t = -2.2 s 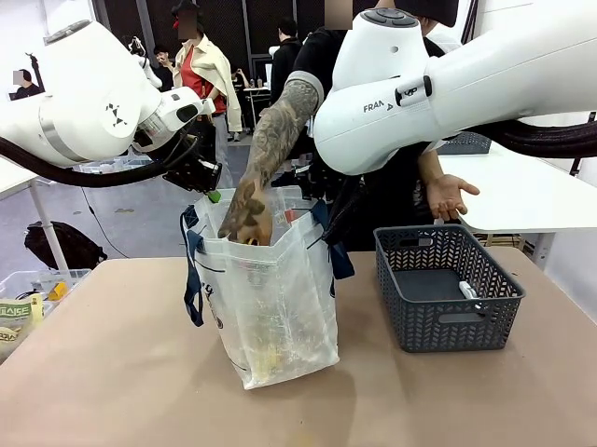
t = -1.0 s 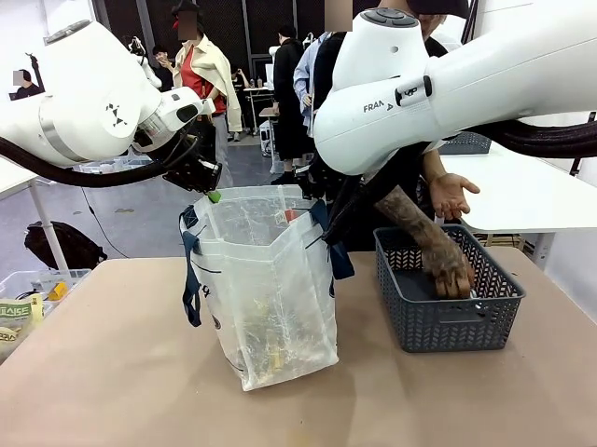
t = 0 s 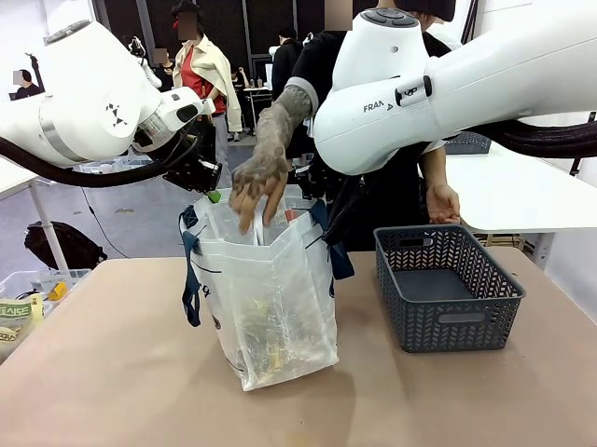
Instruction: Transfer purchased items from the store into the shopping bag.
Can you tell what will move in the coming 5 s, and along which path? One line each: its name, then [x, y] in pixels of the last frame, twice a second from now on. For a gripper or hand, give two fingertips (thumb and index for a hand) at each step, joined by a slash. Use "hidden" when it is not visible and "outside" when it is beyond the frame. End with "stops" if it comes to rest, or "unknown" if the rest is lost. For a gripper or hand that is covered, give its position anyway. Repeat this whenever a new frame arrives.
translucent white shopping bag with blue handles: [265, 285] [267, 285] [269, 284] [268, 285] [263, 288] [261, 290] [258, 292] stops
dark gray perforated plastic basket: [448, 288] [448, 288] [448, 288] [448, 288] [450, 280] [460, 240] [472, 200] [489, 176] [508, 177] [527, 179] [531, 179]
small white oblong item: [258, 228] [264, 276] [271, 324] [274, 353] stops
hand (tattooed) on the left: [267, 224]/[243, 233] outside outside outside [378, 219]/[365, 241] [390, 200]/[391, 224] [418, 180]/[425, 199] [460, 168]/[465, 180] [491, 170]/[498, 181] [522, 172]/[531, 183] [512, 172]/[521, 186]
hand on the right: [457, 210]/[459, 223] [456, 212]/[458, 223] [455, 213]/[457, 223] [455, 210]/[457, 223] [457, 199]/[458, 218] [464, 184]/[460, 196] [465, 166]/[459, 174] [462, 153]/[454, 160] outside outside outside
robot's left gripper: [217, 200]/[217, 200] [217, 200]/[217, 200] [221, 200]/[221, 200] [247, 197]/[245, 197] [270, 187]/[253, 195] [275, 184]/[255, 198] [278, 184]/[259, 198] [279, 192]/[258, 205] [283, 199]/[266, 209] [282, 205]/[277, 208] [280, 207]/[279, 208]
robot's right gripper: [318, 209]/[317, 209] [318, 209]/[317, 209] [316, 211]/[316, 211] [304, 212]/[304, 212] [296, 213]/[295, 213] [287, 214]/[287, 214] [280, 217]/[280, 217] [277, 217]/[276, 217] stops

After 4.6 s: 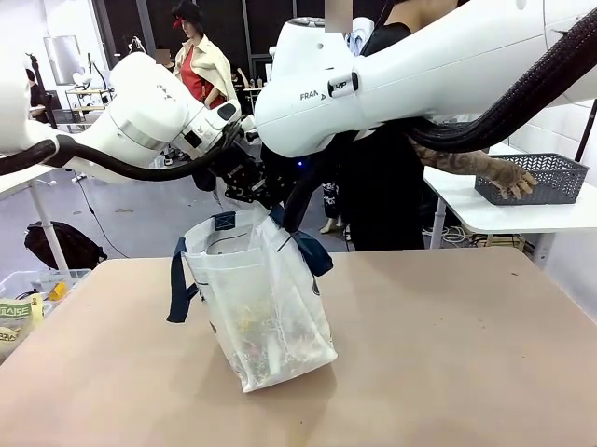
translucent white shopping bag with blue handles: [257, 295] [257, 295] [257, 295] [257, 294] [257, 294] [259, 292] [250, 281] [234, 263] [218, 246] [168, 260] [110, 281]
hand (tattooed) on the left: [528, 172]/[537, 183] [508, 171]/[517, 187] [417, 223]/[410, 234] [399, 228]/[395, 238] [401, 236]/[399, 245] [402, 243]/[399, 253] [404, 244]/[400, 254] [406, 241]/[403, 252] [409, 237]/[407, 249] [416, 239]/[415, 252] [425, 243]/[424, 256]
hand on the right: outside outside [454, 126]/[448, 132] outside outside [497, 150]/[490, 156] outside outside outside outside outside
robot's left gripper: [281, 206]/[278, 208] [280, 208]/[279, 208] [280, 207]/[279, 208] [277, 208]/[276, 209] [276, 208]/[275, 209] [277, 209]/[276, 210] [277, 209]/[275, 210] [274, 206]/[272, 207] [240, 169]/[239, 170] [135, 148]/[133, 150] [61, 190]/[59, 191]
robot's right gripper: [275, 220]/[275, 220] [275, 221]/[275, 221] [275, 220]/[275, 220] [283, 214]/[267, 218] [298, 210]/[261, 216] [339, 202]/[296, 197] [459, 197]/[413, 177] [542, 238]/[491, 214] stops

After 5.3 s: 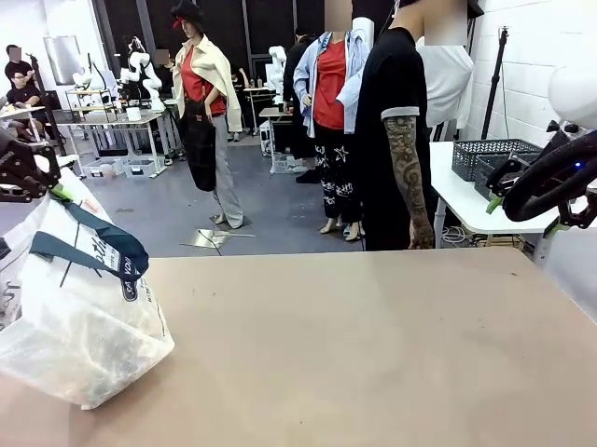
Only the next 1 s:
translucent white shopping bag with blue handles: [75, 294] [90, 295] [90, 295]
robot's left gripper: [69, 200]/[66, 202] [77, 157]/[56, 174] [166, 131]/[129, 155]

